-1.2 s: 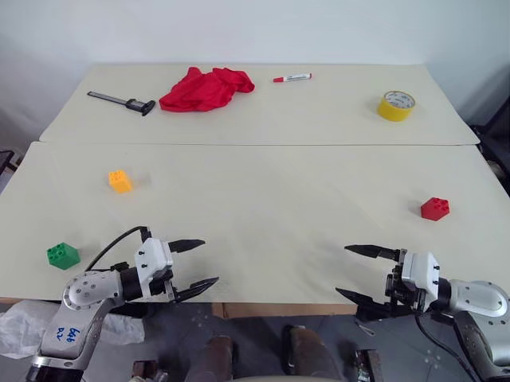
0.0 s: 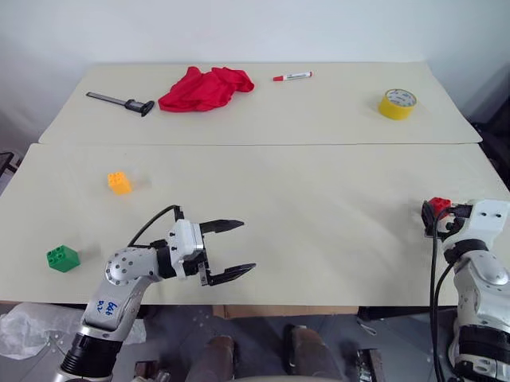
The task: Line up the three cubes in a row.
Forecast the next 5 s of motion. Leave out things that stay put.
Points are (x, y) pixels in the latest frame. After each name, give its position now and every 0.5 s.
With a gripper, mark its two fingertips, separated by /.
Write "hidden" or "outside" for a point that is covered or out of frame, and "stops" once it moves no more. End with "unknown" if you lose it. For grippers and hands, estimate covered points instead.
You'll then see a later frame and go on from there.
red cube: (439, 208) (378, 214) (296, 224) (294, 229) stops
green cube: (63, 259) (60, 260) (60, 259) (58, 260) (63, 257) (59, 259) (129, 247) (200, 235) (243, 227) (247, 226) (250, 224)
left gripper: (245, 224)/(257, 264) (234, 226)/(247, 265) (220, 229)/(236, 266) (173, 241)/(199, 265) (34, 300)/(81, 282) (24, 275)/(68, 253) (112, 252)/(137, 248) (199, 229)/(207, 242) (220, 222)/(226, 238) (152, 233)/(173, 239) (84, 243)/(119, 241)
right gripper: (454, 205)/(425, 201) (383, 209)/(369, 215) (292, 215)/(290, 236) (290, 214)/(290, 248) (294, 203)/(296, 249) (292, 209)/(295, 255) (315, 213)/(313, 256) (338, 216)/(331, 257) (339, 216)/(329, 257) (322, 207)/(311, 247) (304, 197)/(293, 238)

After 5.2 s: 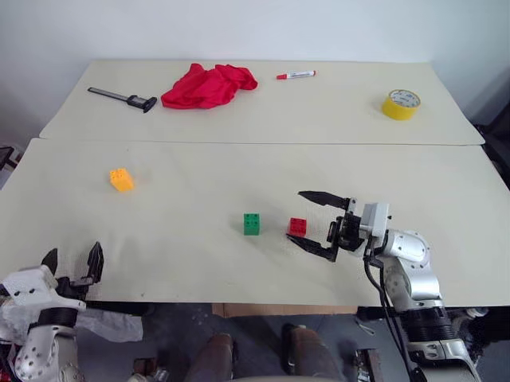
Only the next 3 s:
yellow cube: (122, 180) (121, 180) (121, 179) (137, 173) (163, 192) (190, 211) (206, 224)
left gripper: (57, 247)/(98, 241) (80, 185)/(114, 178) (109, 176)/(134, 178) (130, 170)/(148, 182) (153, 182)/(165, 203) (175, 195)/(182, 224) (169, 200)/(178, 235)
right gripper: (297, 193)/(285, 234) (300, 192)/(287, 232) (301, 197)/(287, 237) (309, 204)/(295, 244) (314, 204)/(301, 244) (319, 203)/(307, 244) (323, 200)/(315, 244)

